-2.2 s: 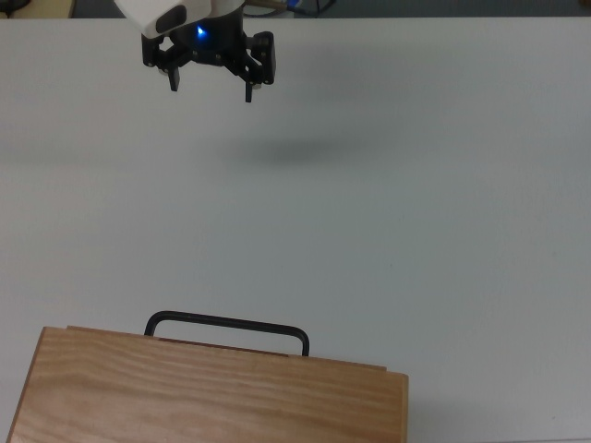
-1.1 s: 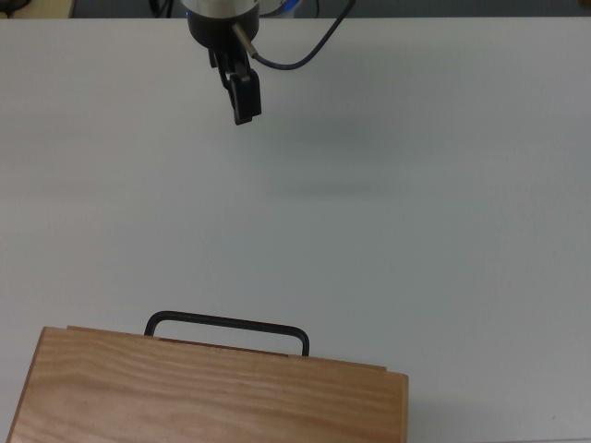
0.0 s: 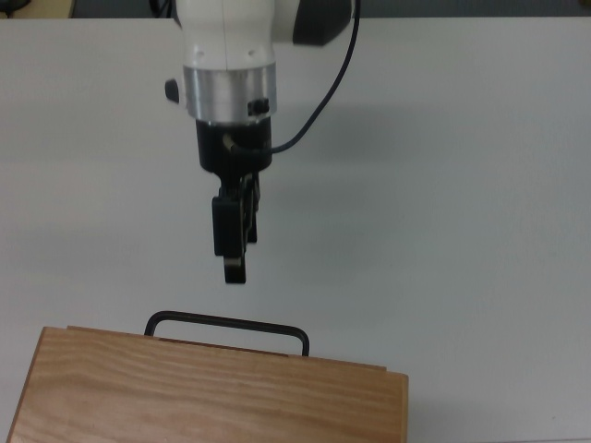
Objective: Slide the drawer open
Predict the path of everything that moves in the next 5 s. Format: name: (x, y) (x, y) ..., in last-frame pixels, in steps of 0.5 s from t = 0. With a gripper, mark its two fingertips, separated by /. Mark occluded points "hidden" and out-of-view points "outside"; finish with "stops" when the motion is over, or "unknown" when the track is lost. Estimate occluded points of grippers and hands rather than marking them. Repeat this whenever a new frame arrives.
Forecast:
wooden drawer with black handle: (212, 411) (212, 411) (212, 411) (213, 408) (215, 404) (223, 377) (234, 350) (241, 326) (249, 300) (256, 272) (259, 260)
gripper: (249, 236)/(237, 274) (230, 287)/(211, 312) (215, 327)/(205, 339) (221, 334)/(218, 339) (224, 325)/(221, 329) (234, 286)/(231, 290) (247, 253)/(245, 257) (255, 220)/(253, 225) (272, 183)/(271, 190) (281, 157)/(280, 164) (274, 128)/(274, 132)

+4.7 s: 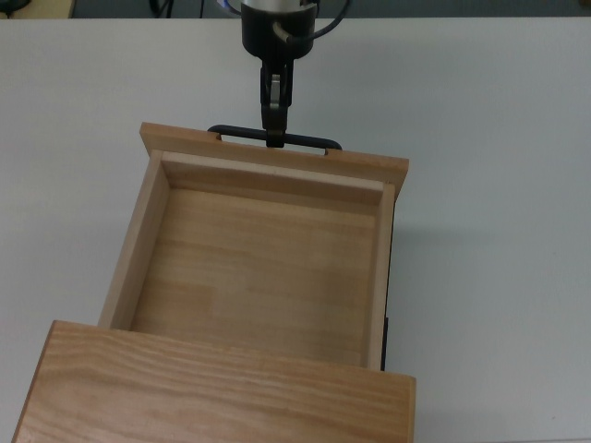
gripper: (277, 140)/(276, 147) (272, 117)/(272, 123) (269, 82)/(270, 113) (259, 45)/(298, 90) (248, 54)/(308, 81) (239, 62)/(305, 78) (237, 66)/(303, 74) (236, 66)/(303, 73) (236, 71)/(303, 78) (237, 80)/(303, 86) (237, 81)/(303, 87)

